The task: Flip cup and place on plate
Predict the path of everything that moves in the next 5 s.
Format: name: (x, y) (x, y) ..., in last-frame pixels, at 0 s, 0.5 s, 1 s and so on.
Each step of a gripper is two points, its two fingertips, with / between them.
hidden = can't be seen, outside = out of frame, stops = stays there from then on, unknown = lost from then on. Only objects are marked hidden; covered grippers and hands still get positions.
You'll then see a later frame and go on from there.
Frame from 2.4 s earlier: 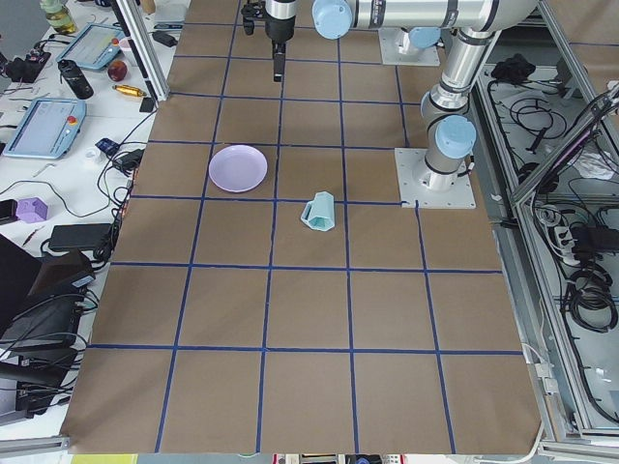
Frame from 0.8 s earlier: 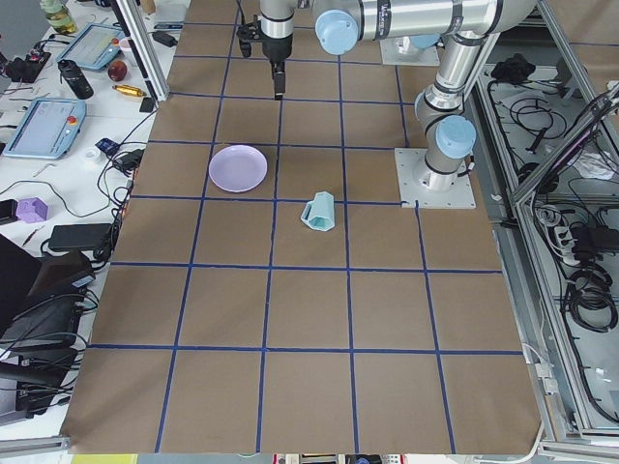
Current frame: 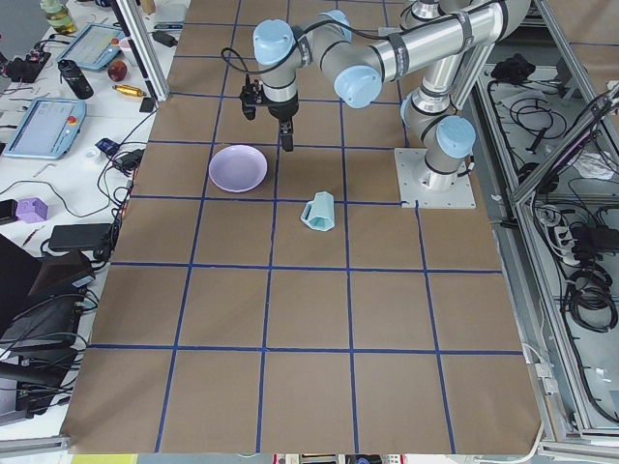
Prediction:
mint green faceted cup: (319, 212) (319, 212) (319, 212) (319, 212) hidden hidden hidden hidden hidden hidden (281, 160)
black robot gripper: (288, 151)/(287, 142) (299, 178)/(297, 167) (310, 204)/(306, 193) (317, 219)/(312, 208) (320, 220)/(312, 211) (322, 221)/(313, 213) (321, 219)/(314, 213) (318, 213)/(312, 208) (310, 200)/(305, 195) (296, 182)/(291, 177) (283, 165)/(278, 159)

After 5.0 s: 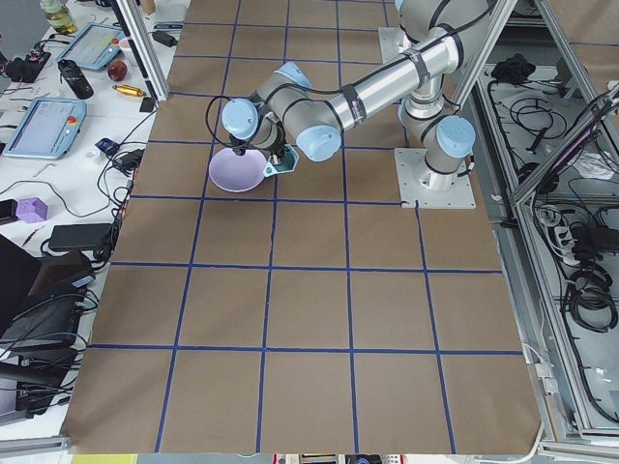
mint green faceted cup: (281, 160) (267, 158) (253, 156) (239, 154) (237, 156) stops
black robot gripper: (281, 163)/(277, 158) (269, 160)/(263, 155) (256, 156)/(250, 153) (243, 153)/(236, 150) (240, 154)/(233, 151) (238, 156)/(231, 153) (238, 157)/(231, 154) (240, 157)/(231, 155) (243, 153)/(231, 154) (259, 133)/(249, 131) (276, 110)/(270, 106)

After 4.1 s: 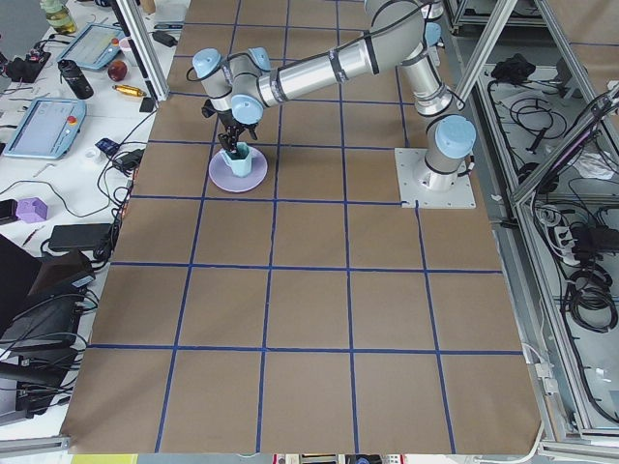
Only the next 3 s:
black robot gripper: (244, 153)/(231, 154) (261, 130)/(252, 128) (278, 107)/(272, 103) (295, 84)/(292, 77) (293, 80)/(292, 73) (289, 77)/(289, 71) (287, 75)/(287, 70)

